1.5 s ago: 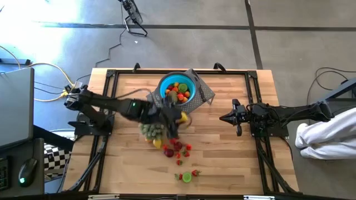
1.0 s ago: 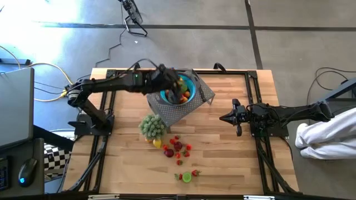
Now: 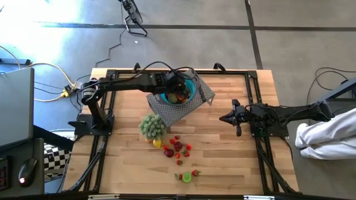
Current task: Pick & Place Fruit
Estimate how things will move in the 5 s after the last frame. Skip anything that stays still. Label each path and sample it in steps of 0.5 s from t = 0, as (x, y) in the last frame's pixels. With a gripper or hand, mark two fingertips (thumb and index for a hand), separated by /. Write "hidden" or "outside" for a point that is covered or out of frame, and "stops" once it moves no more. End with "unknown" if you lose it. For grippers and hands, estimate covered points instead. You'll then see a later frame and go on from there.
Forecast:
robot's left gripper: (177, 83)/(183, 86) (177, 82)/(184, 86) (178, 81)/(186, 85) (179, 79)/(186, 84) (180, 75)/(186, 81) (181, 77)/(188, 83) (183, 88)/(187, 97) (183, 106)/(186, 117) (182, 128)/(181, 140) (177, 134)/(176, 145) (176, 134)/(176, 145)

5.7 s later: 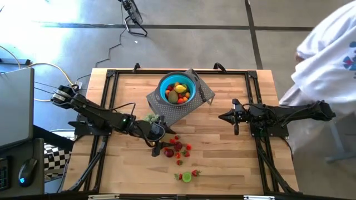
human hand: (296, 57)/(299, 62) (293, 48)/(294, 52) (306, 11)/(309, 14) outside outside outside outside outside outside outside outside
robot's left gripper: (177, 134)/(176, 145) (176, 134)/(176, 145) (177, 134)/(176, 144) (178, 131)/(177, 142) (179, 130)/(179, 141) (177, 132)/(178, 141) (178, 144)/(179, 151) (173, 146)/(175, 149) (166, 149)/(168, 150) (171, 150)/(171, 150) (166, 150)/(166, 150)

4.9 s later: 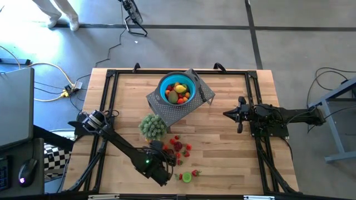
robot's left gripper: (167, 150)/(167, 150) (164, 152)/(165, 152) (162, 147)/(170, 149) (162, 146)/(172, 147) (162, 145)/(172, 146) (164, 143)/(172, 144) (165, 144)/(170, 144) (166, 144)/(169, 144) (168, 144)/(168, 144) (170, 141)/(170, 141) (168, 148)/(169, 148)

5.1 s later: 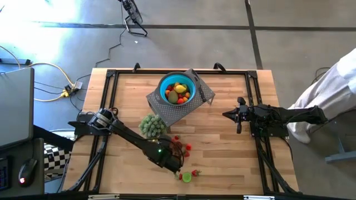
robot's left gripper: (166, 149)/(168, 150) (165, 147)/(170, 149) (166, 145)/(171, 147) (166, 146)/(170, 147) (166, 146)/(171, 148) (167, 147)/(170, 147) (168, 147)/(169, 147) (169, 147)/(169, 147) (174, 143)/(174, 143) (180, 134)/(180, 134) (179, 106)/(179, 106)

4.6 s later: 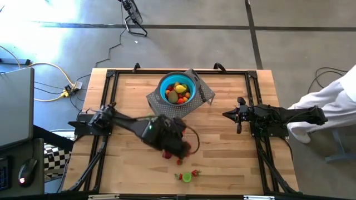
robot's left gripper: (180, 129)/(180, 129) (178, 101)/(178, 101) (171, 86)/(171, 86) (172, 88)/(172, 88) (172, 88)/(172, 88) (171, 87)/(174, 89) (177, 86)/(179, 89) (203, 101)/(204, 104) (211, 112)/(211, 116) (210, 126)/(209, 130) (211, 144)/(209, 147)

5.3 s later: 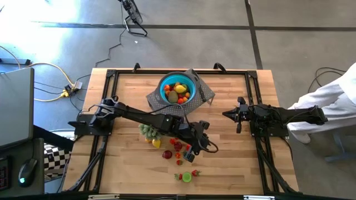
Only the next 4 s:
robot's left gripper: (210, 145)/(208, 149) (207, 141)/(205, 145) (198, 138)/(196, 142) (178, 134)/(176, 138) (150, 137)/(148, 140) (138, 131)/(137, 134) (140, 137)/(140, 141) (139, 153)/(139, 153) (143, 158)/(143, 158)
robot's right gripper: (222, 113)/(222, 113) (223, 111)/(223, 111) (223, 111)/(223, 111) (223, 110)/(223, 110) (223, 107)/(223, 107) stops

